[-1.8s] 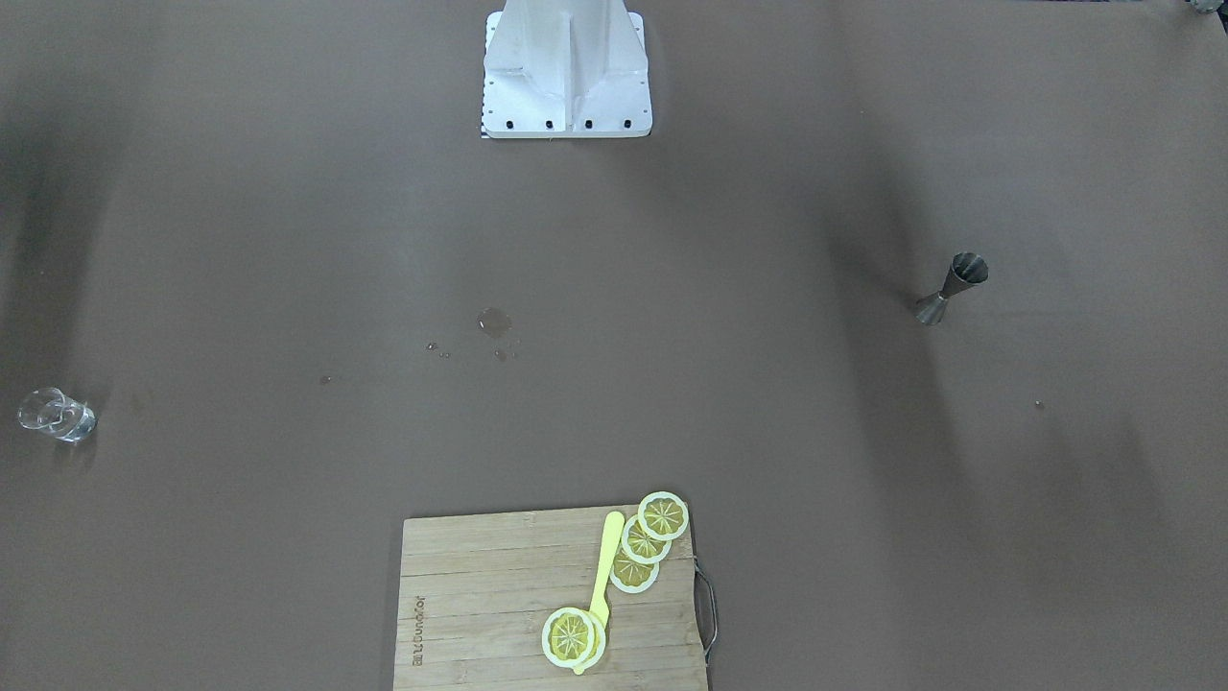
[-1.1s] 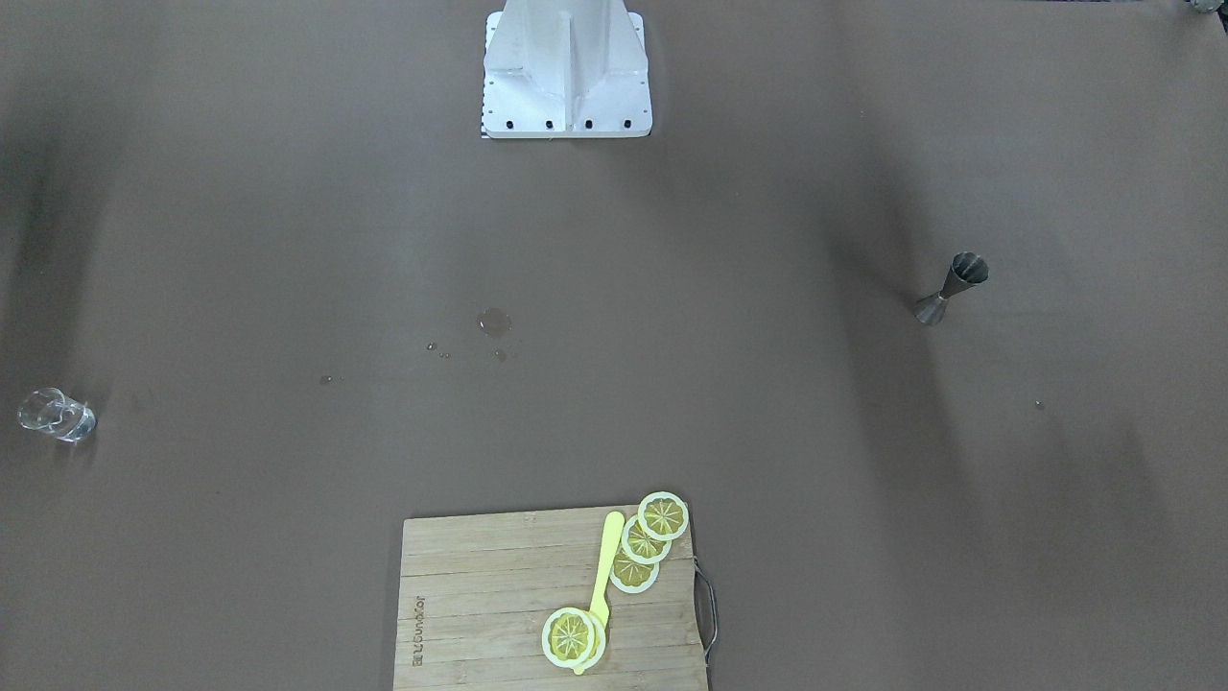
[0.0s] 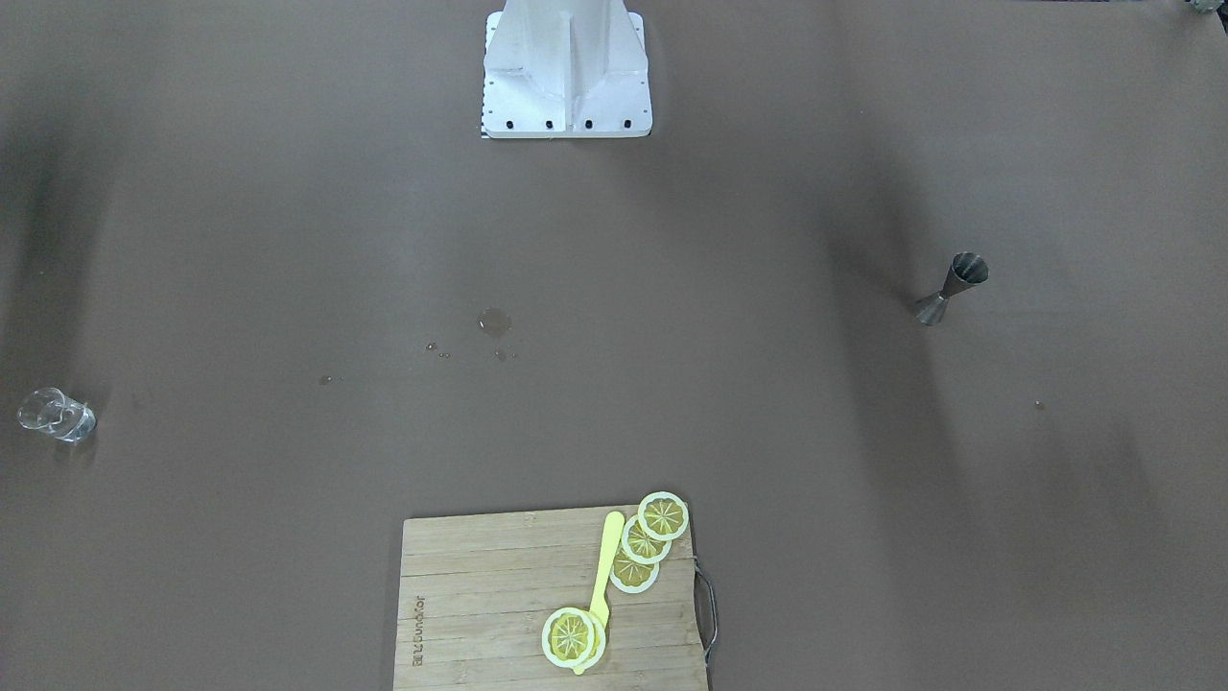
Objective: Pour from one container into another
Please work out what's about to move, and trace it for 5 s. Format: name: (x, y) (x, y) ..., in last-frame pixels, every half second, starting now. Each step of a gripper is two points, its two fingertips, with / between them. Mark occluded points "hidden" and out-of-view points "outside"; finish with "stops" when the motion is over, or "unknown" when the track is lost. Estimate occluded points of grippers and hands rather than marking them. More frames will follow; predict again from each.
robot's left gripper: outside outside outside outside outside outside outside outside/(1189, 269) (1190, 260)/(1113, 259) (1130, 261)/(1052, 259) (1097, 256)/(1019, 251)
robot's right gripper: outside outside outside outside outside outside outside outside (5, 343)/outside (40, 364)/outside (44, 372)/outside

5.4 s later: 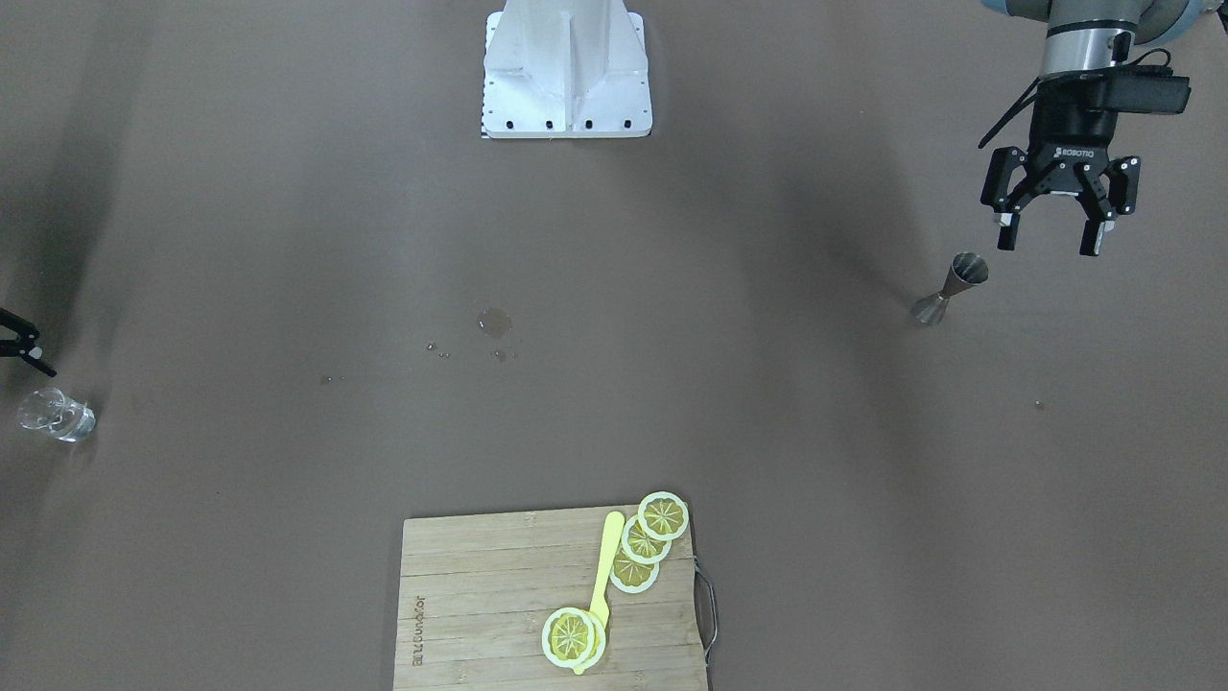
robot's left gripper: (1088, 258)/(1010, 253) (1067, 267)/(993, 261) (1038, 278)/(969, 270) (1002, 291)/(937, 283) (991, 307)/(928, 299) (983, 314)/(921, 308) (978, 313)/(919, 307) (977, 311)/(920, 307) (980, 312)/(922, 307) (979, 312)/(923, 308) (961, 317)/(936, 315)
robot's right gripper: (44, 379)/outside (53, 380)/outside (66, 384)/outside (70, 389)/(2, 443) (89, 393)/(22, 444) (96, 397)/(31, 447) (93, 403)/(33, 448) (90, 408)/(39, 446) stops

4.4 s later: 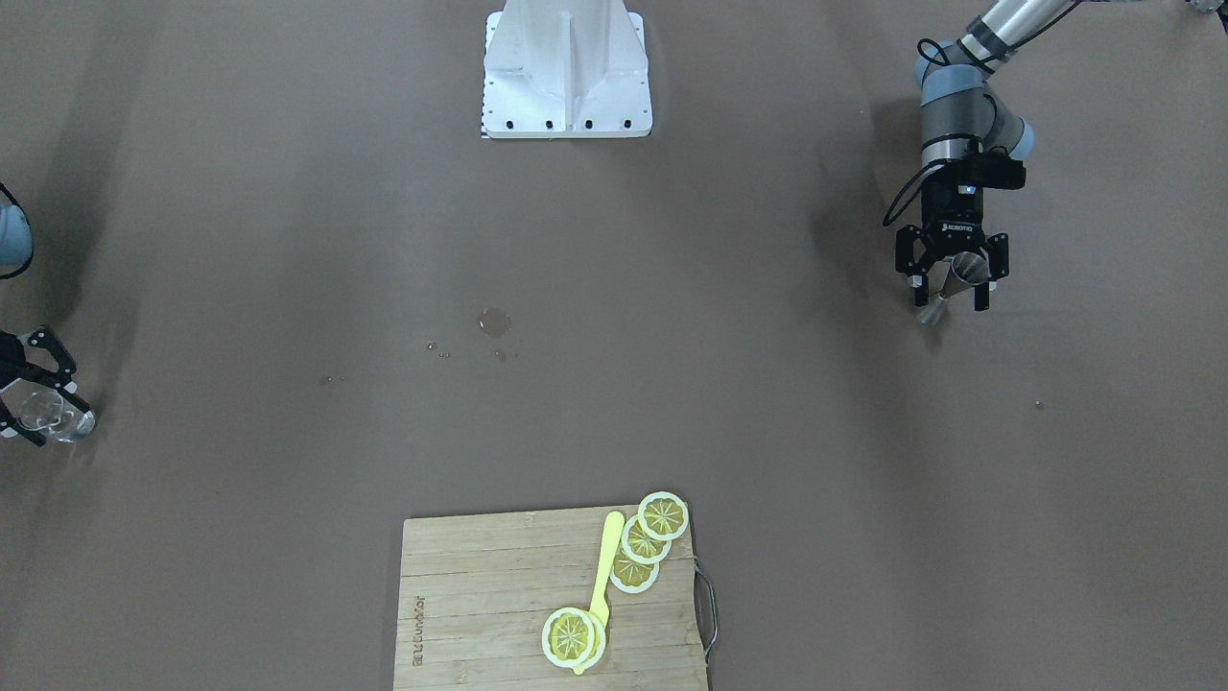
clear glass cup: (58, 415) (65, 417) (71, 419) (78, 423) (89, 428) (115, 427) (143, 421) (172, 398) (201, 375) (251, 348) (301, 321)
metal jigger: (952, 286) (952, 286) (953, 286) (954, 285) (955, 278) (965, 250) (966, 226) (937, 214) (915, 206) (858, 217) (800, 229)
robot's left gripper: (980, 312)/(923, 308) (968, 316)/(931, 313) (955, 317)/(941, 316) (955, 317)/(941, 316) (957, 312)/(942, 311) (968, 289)/(953, 287) (963, 262)/(947, 259) (928, 253)/(912, 248) (904, 243)/(889, 237) (862, 232)/(847, 225) (785, 241)/(772, 232)
robot's right gripper: (78, 416)/(39, 445) (80, 414)/(40, 444) (92, 411)/(53, 443) (99, 419)/(60, 456) (118, 425)/(79, 464) (154, 427)/(117, 469) (174, 419)/(139, 462) (206, 396)/(172, 439) (236, 372)/(203, 415) (266, 357)/(235, 400) (324, 318)/(295, 359)

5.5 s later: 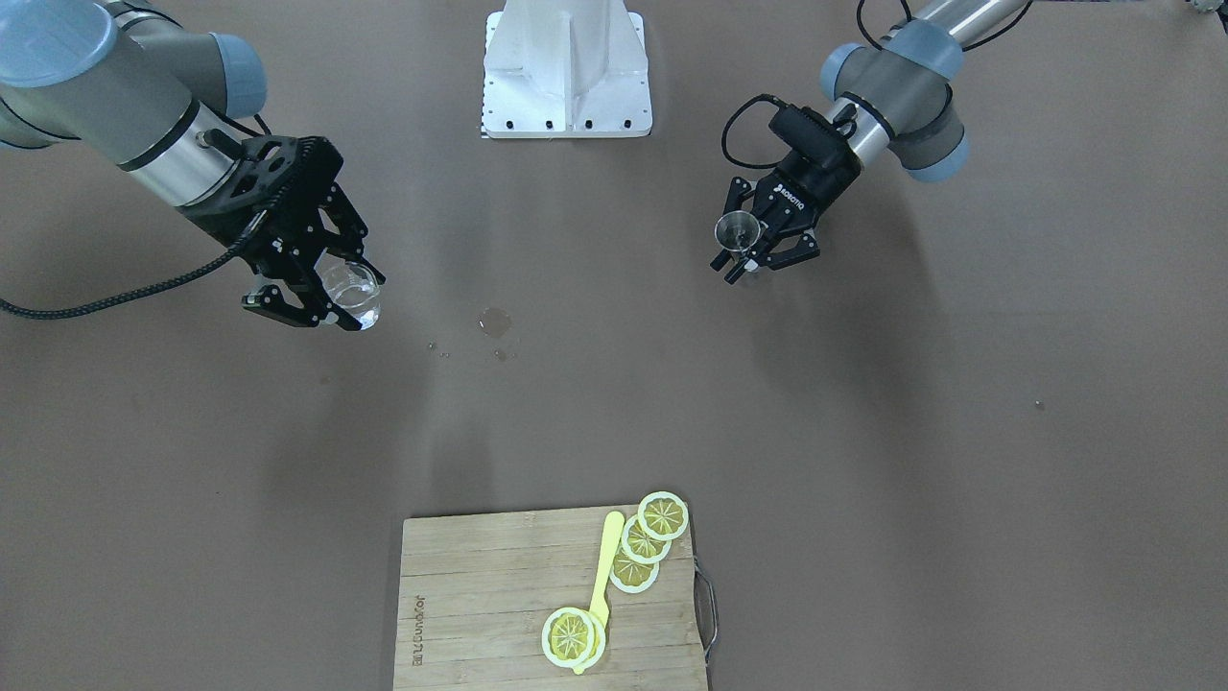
clear glass cup: (351, 294) (357, 287) (362, 280) (370, 274) (382, 273) (395, 272) (407, 271) (417, 271) (427, 271) stops
metal jigger: (743, 240) (694, 285) (646, 331) (599, 361) (557, 345) (514, 329) (481, 317) stops
robot's left gripper: (726, 282)/(715, 272) (681, 356)/(673, 343) (639, 395)/(635, 380) (592, 398)/(590, 383) (538, 372)/(537, 358) (491, 352)/(490, 338) (470, 349)/(469, 335) stops
robot's right gripper: (375, 290)/(355, 331) (394, 269)/(377, 310) (393, 267)/(377, 308) (392, 270)/(374, 311) (408, 276)/(391, 318) (413, 277)/(397, 319) (425, 270)/(409, 312) (429, 263)/(414, 306) (434, 271)/(419, 314) (438, 271)/(424, 314) (443, 264)/(430, 306)

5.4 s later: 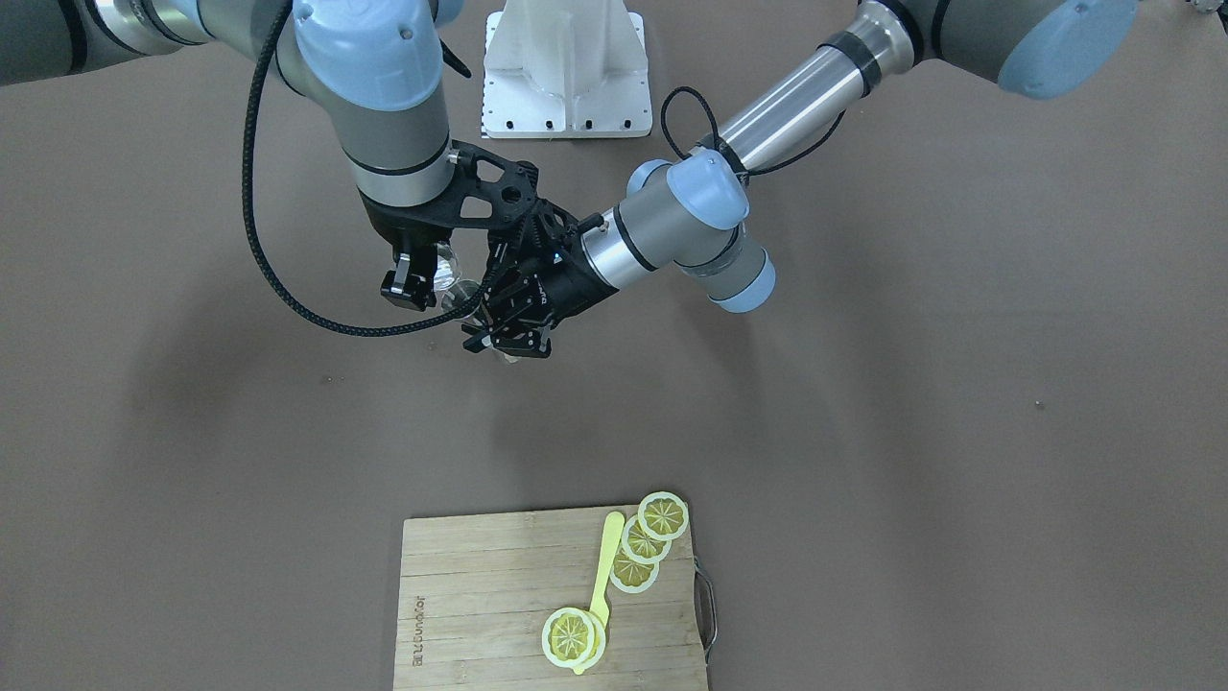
clear glass cup: (436, 273) (427, 274) (424, 275) (424, 277) (426, 278) (428, 278) (427, 277) (423, 276) (415, 274) (407, 273) (373, 277)
robot's right gripper: (440, 262)/(427, 304) (437, 260)/(424, 303) (437, 263)/(425, 305) (440, 265)/(428, 308) (439, 264)/(428, 307) (439, 262)/(428, 305) (438, 259)/(427, 302) (438, 262)/(428, 306) (437, 261)/(428, 305) (420, 258)/(411, 302) (399, 279)/(389, 322)

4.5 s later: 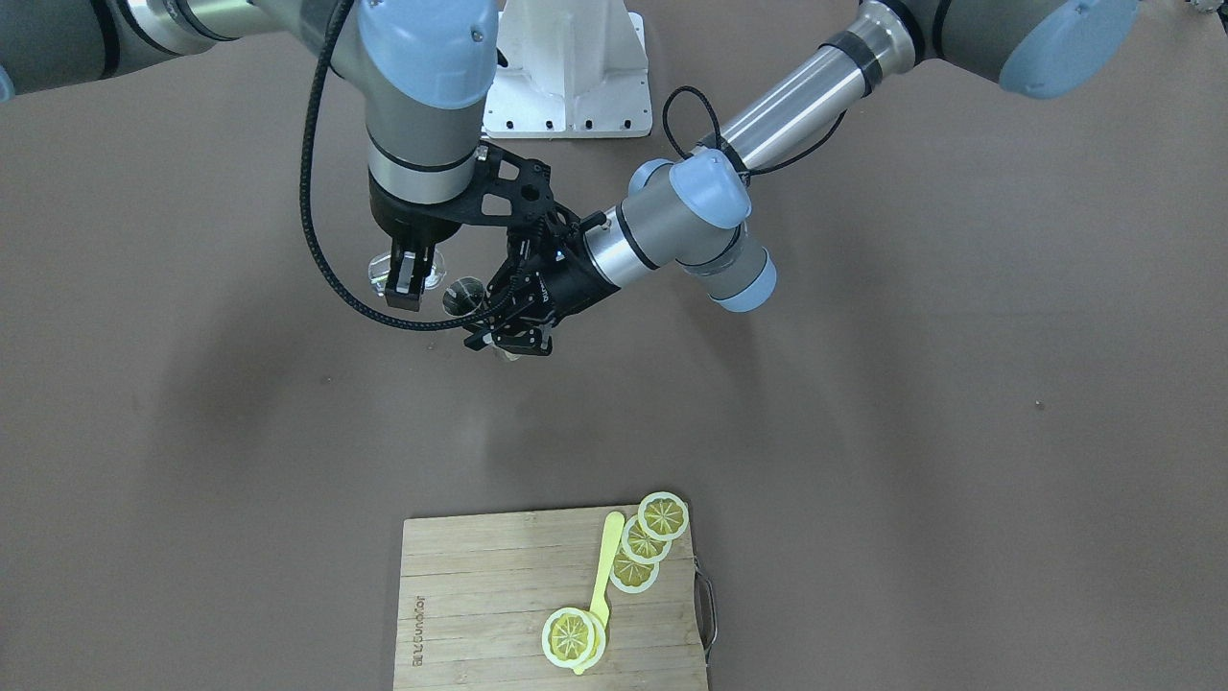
clear glass cup: (407, 273) (371, 277) (315, 286) (221, 303) (128, 320) (90, 335) (59, 349) (27, 363) (27, 369) (32, 375) (35, 378)
metal jigger: (480, 317) (480, 317) (500, 312) (557, 298) (615, 284) (700, 255) (789, 225) (877, 194) (912, 209) (938, 232) (954, 246)
robot's left gripper: (467, 348)/(466, 333) (467, 347)/(465, 333) (476, 347)/(474, 333) (526, 337)/(523, 324) (599, 321)/(594, 308) (679, 283)/(671, 271) (780, 236)/(768, 225) (864, 228)/(849, 219) (917, 247)/(900, 242) (936, 273)/(919, 270) (956, 287)/(939, 285)
robot's right gripper: (419, 260)/(410, 303) (397, 280)/(386, 323) (327, 276)/(308, 317) (227, 290)/(197, 328) (153, 319)/(118, 355) (82, 343)/(46, 377) (47, 350)/(9, 381) (45, 361)/(7, 392) (49, 374)/(11, 405) stops

